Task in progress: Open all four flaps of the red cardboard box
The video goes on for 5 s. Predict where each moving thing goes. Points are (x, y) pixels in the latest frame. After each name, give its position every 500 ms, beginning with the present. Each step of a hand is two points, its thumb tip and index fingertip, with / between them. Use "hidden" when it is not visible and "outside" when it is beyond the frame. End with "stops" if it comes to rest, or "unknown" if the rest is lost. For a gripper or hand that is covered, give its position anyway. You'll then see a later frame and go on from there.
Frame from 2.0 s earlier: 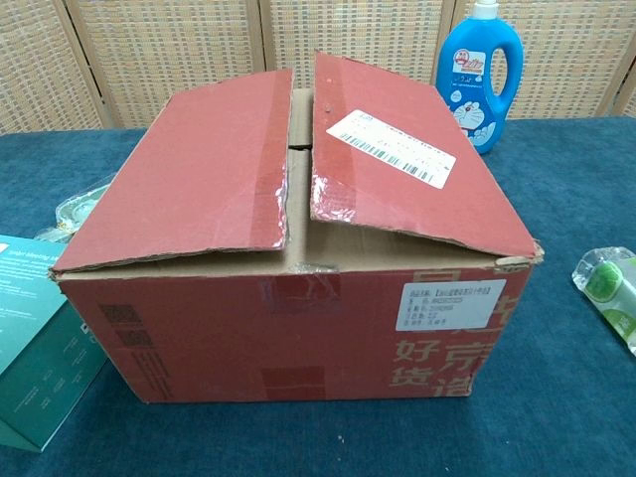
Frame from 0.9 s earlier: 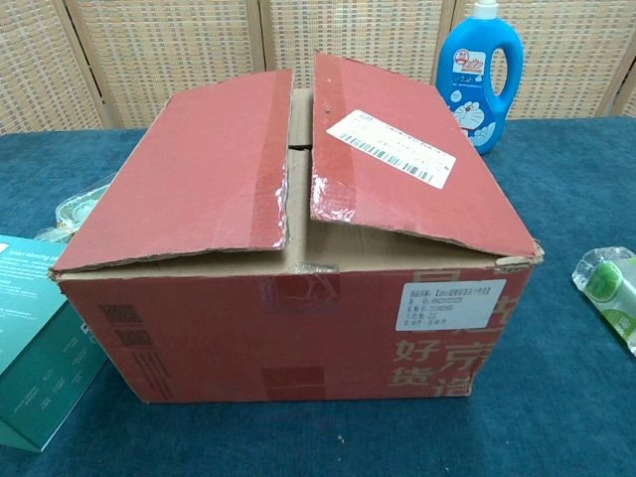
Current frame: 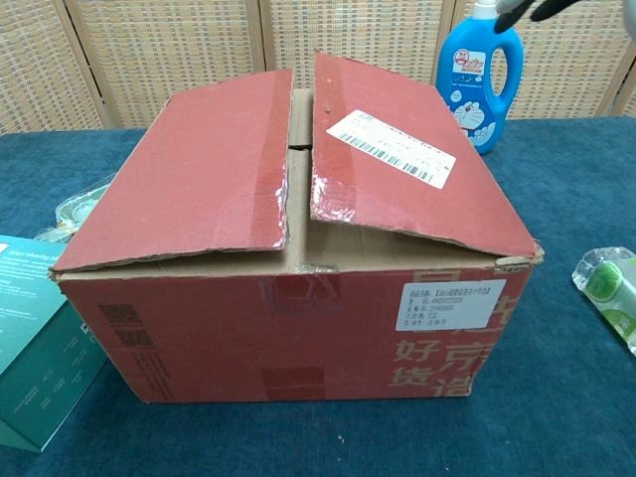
right robot hand: (621, 0)/(500, 10) (476, 0)/(364, 17) (387, 14)/(295, 59) (350, 44)/(275, 95) (352, 68)/(288, 119) (356, 62)/(297, 116) (368, 19)/(306, 81) (398, 5)/(336, 36) (420, 0)/(358, 9) outside outside

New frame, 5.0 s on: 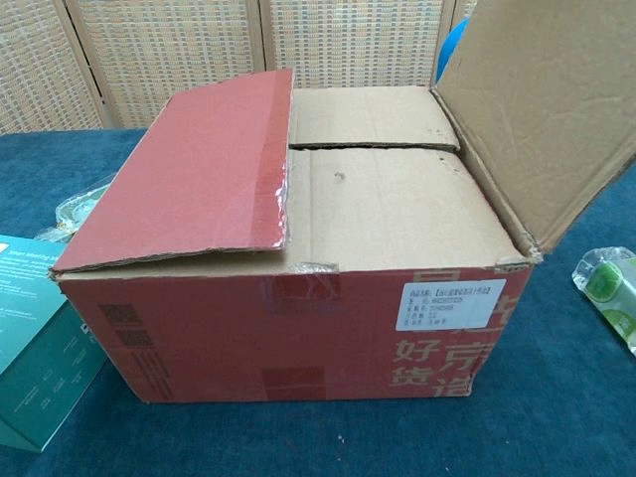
left robot hand: outside outside (0, 50)/(39, 15) (58, 49)/(128, 22) (159, 42)/(251, 57) (254, 56)/(331, 104) (285, 78)/(344, 135) (273, 76)/(324, 138) (260, 47)/(310, 116) (209, 8)/(263, 57) (139, 0)/(198, 5)

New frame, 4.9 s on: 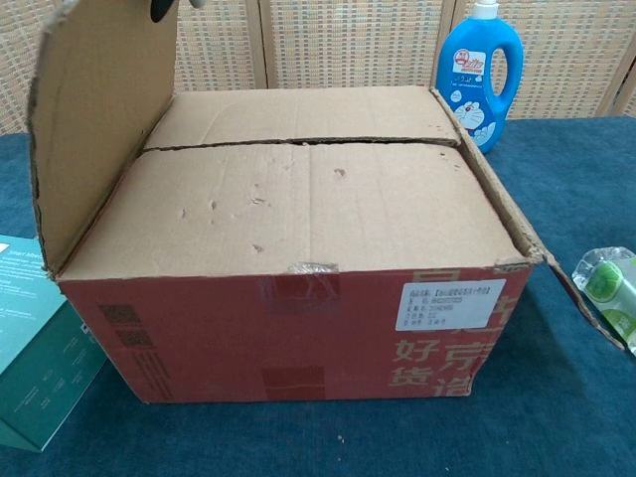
left robot hand: (139, 0)/(198, 5) outside (0, 0)/(45, 19) (65, 45)/(113, 8) (131, 90)/(181, 24) (180, 133)/(233, 54) (194, 159)/(249, 69) (196, 157)/(245, 65) (190, 115)/(231, 20) (176, 34)/(219, 0) (198, 6)/(239, 0)

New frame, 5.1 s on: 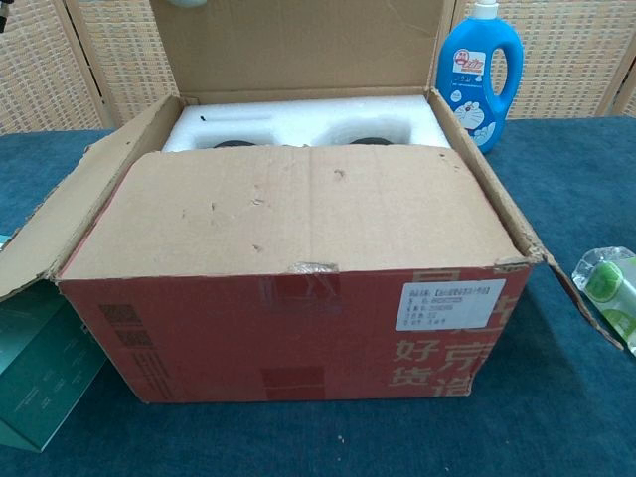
left robot hand: (203, 0)/(243, 0) (213, 16)/(250, 0) (206, 9)/(245, 0) (199, 40)/(234, 0) (206, 37)/(212, 59) (222, 89)/(226, 114) (226, 125)/(229, 146) (224, 133)/(228, 145) (199, 52)/(217, 102) (185, 18)/(208, 53) (174, 0)/(199, 20)

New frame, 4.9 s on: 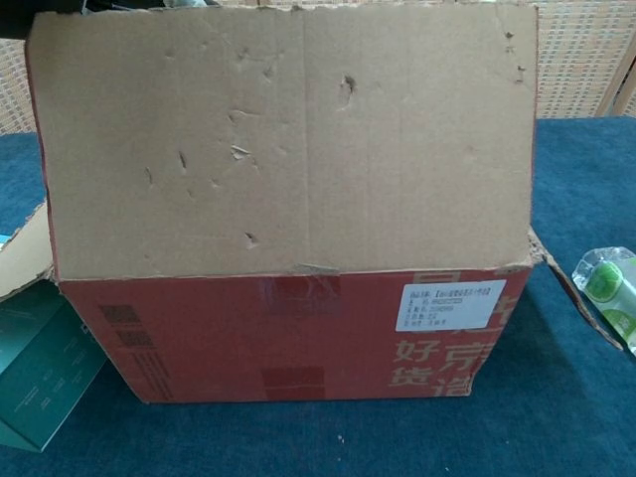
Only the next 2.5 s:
left robot hand: (174, 0)/(199, 20) outside (101, 151)/(129, 99) (106, 120)/(104, 77) (46, 86)/(25, 45) outside

